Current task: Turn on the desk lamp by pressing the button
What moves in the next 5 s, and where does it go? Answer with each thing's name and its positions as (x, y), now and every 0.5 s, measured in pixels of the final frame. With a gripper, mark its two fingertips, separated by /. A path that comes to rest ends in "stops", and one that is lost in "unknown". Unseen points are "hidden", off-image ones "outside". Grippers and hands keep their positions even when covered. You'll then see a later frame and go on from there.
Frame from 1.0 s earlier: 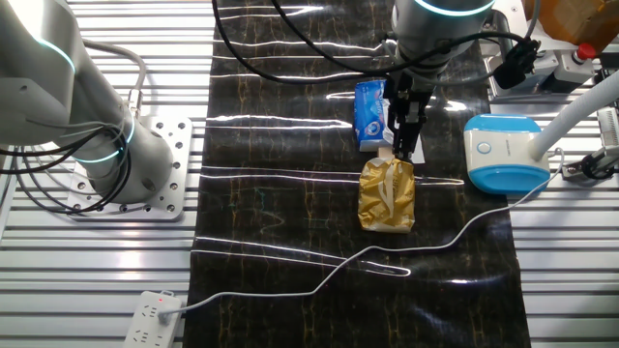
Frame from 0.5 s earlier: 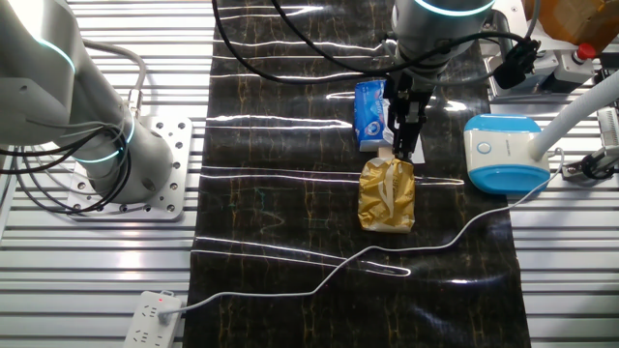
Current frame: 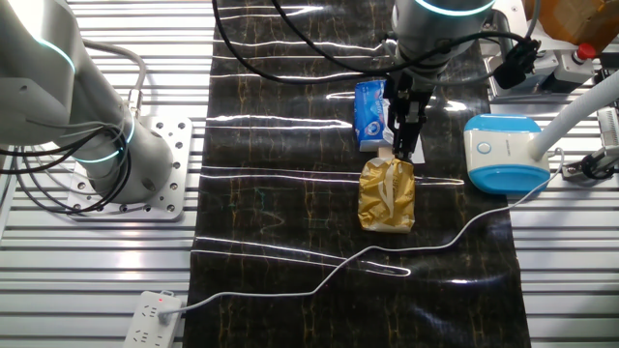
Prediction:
gripper: (393, 100)/(398, 150) (393, 102)/(398, 149) (389, 114)/(399, 139) (395, 122)/(398, 125) (401, 122)/(401, 122) (419, 122)/(419, 122) (426, 123)/(426, 123) (427, 120)/(427, 120) (435, 127)/(435, 127) (456, 128)/(456, 128) (475, 124)/(475, 124)

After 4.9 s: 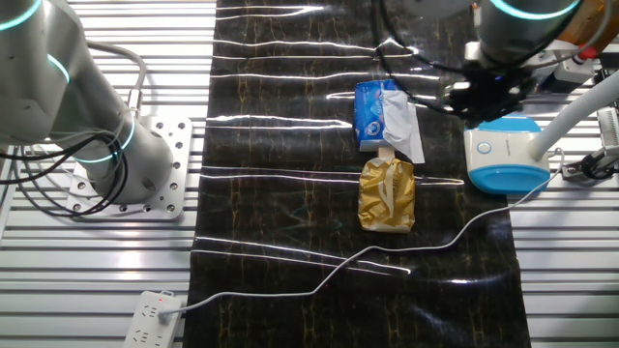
gripper: (472, 125)/(472, 125) (478, 132)/(478, 132) (470, 139)/(479, 139) (462, 141)/(483, 142) (462, 141)/(483, 142) (458, 143)/(482, 145) (454, 142)/(484, 144) (450, 144)/(481, 145) (448, 147)/(478, 149) (447, 148)/(477, 149) (456, 140)/(488, 140)

